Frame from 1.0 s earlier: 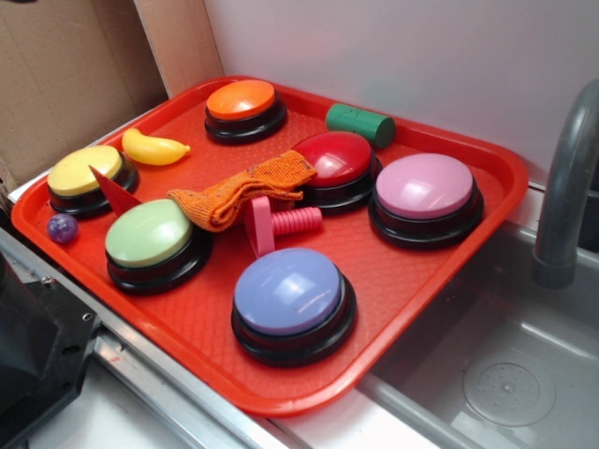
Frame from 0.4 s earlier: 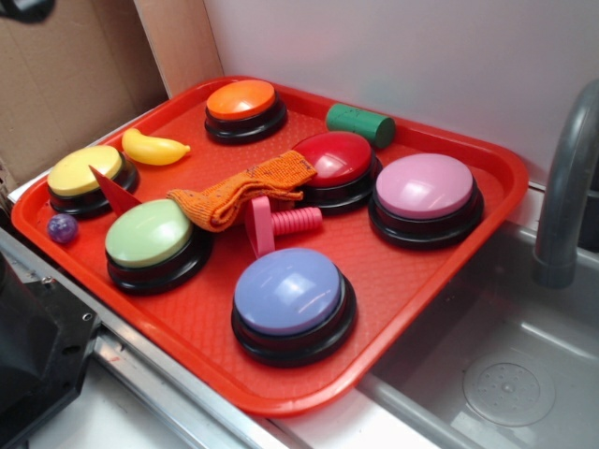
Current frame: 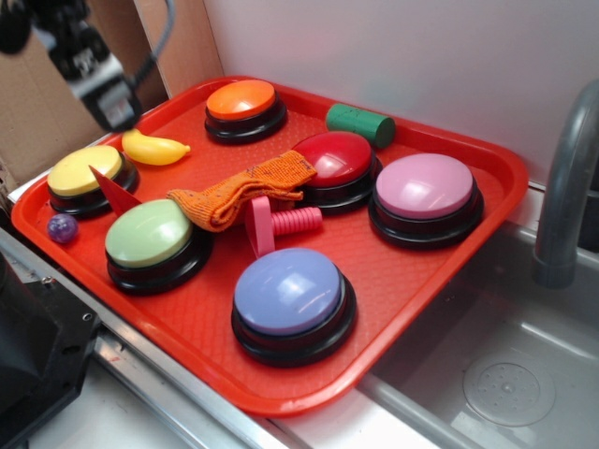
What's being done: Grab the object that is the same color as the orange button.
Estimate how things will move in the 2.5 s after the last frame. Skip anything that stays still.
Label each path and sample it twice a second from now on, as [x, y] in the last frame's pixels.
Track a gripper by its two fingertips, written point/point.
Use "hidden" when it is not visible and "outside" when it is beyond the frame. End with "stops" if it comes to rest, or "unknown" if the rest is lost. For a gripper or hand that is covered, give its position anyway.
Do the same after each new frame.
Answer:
orange sock: [241, 190] [241, 190] [242, 192] [240, 184] [233, 167] [227, 152]
robot's right gripper: [95, 63]/[125, 98] [182, 142]/[190, 190] [215, 168]/[225, 222] [234, 185]/[245, 237] [230, 183]/[239, 209] [207, 114]/[223, 125]

